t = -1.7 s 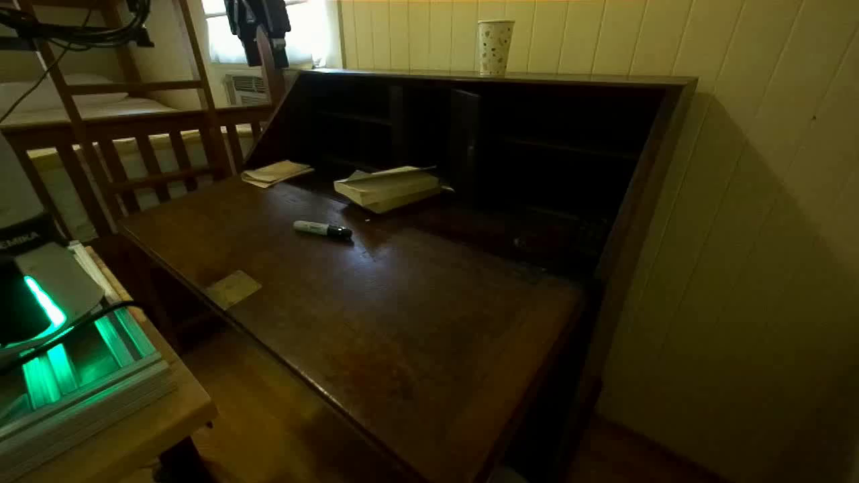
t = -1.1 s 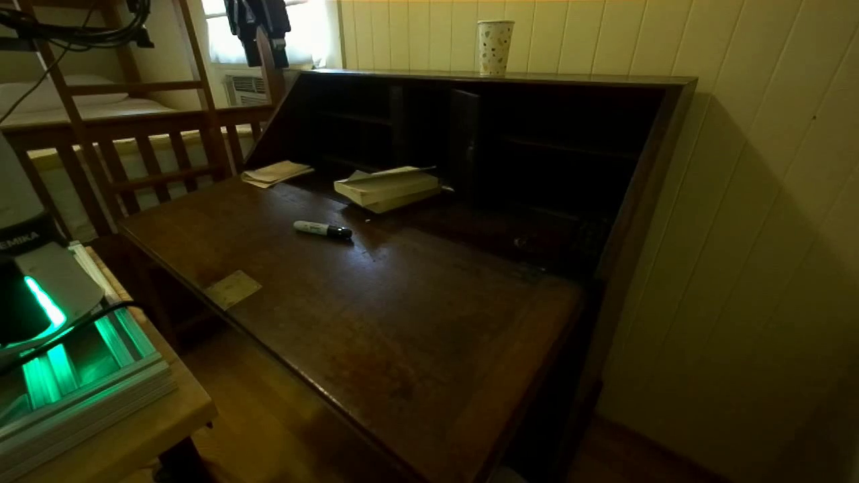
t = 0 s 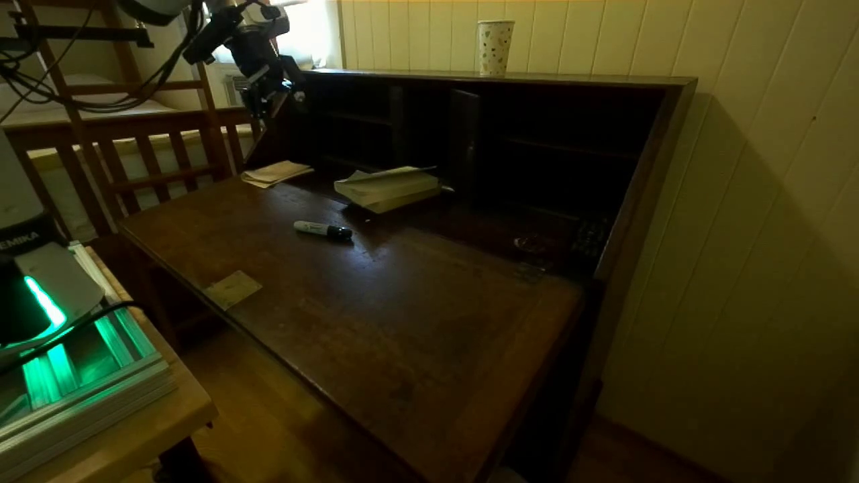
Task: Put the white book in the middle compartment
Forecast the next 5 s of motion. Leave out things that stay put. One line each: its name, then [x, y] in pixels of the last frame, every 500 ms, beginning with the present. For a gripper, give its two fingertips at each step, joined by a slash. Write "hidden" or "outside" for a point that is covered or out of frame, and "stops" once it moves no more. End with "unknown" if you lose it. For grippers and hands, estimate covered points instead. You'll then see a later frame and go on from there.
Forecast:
gripper: [304, 116]/[278, 134] [305, 118]/[279, 136] [312, 124]/[289, 144] [328, 133]/[309, 150] [334, 146]/[315, 160] [333, 153]/[314, 168] [341, 170]/[323, 185] [353, 176]/[336, 192] [351, 179]/[342, 191] [351, 173]/[336, 193] [350, 184]/[341, 197]

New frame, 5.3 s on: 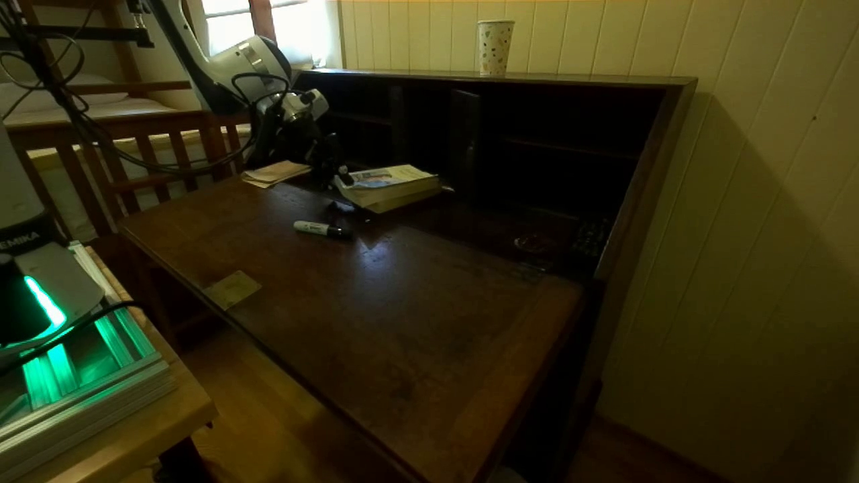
white paperback book: [387, 184] [386, 181] [383, 168] [387, 156] [396, 147] [404, 139] [408, 138] [412, 137] [417, 139] [422, 141] [426, 144]
gripper: [350, 184]/[345, 192] [351, 180]/[347, 186] [346, 156]/[343, 163] [347, 137]/[346, 144] [363, 128]/[362, 134] [370, 130]/[367, 134] [375, 130]/[371, 133] [386, 126]/[381, 129] [396, 131]/[392, 133] [405, 132]/[399, 134] [411, 133]/[405, 134]

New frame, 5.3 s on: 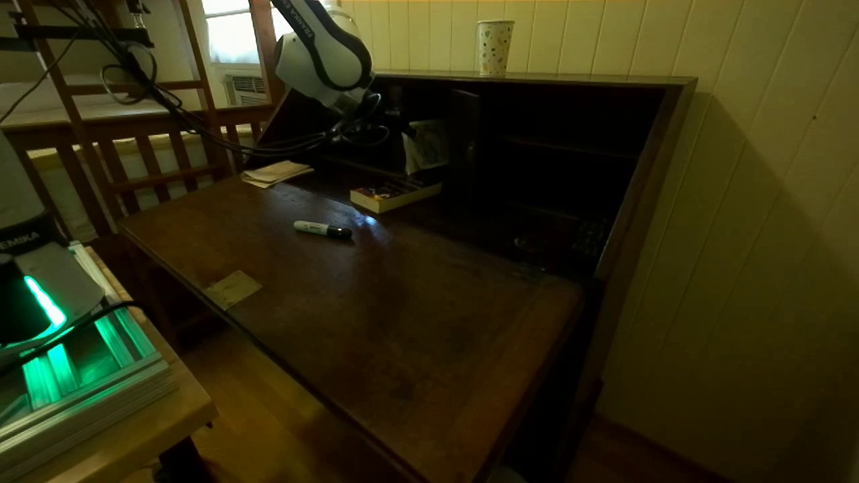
gripper: [414, 135]/[408, 136] [414, 135]/[408, 136] [416, 135]/[408, 136] [425, 133]/[407, 135] [427, 132]/[407, 135] [413, 127]/[392, 129] [367, 118]/[346, 118] [351, 140]/[333, 136] [329, 170]/[313, 166] [323, 161]/[307, 162] [314, 118]/[297, 127]

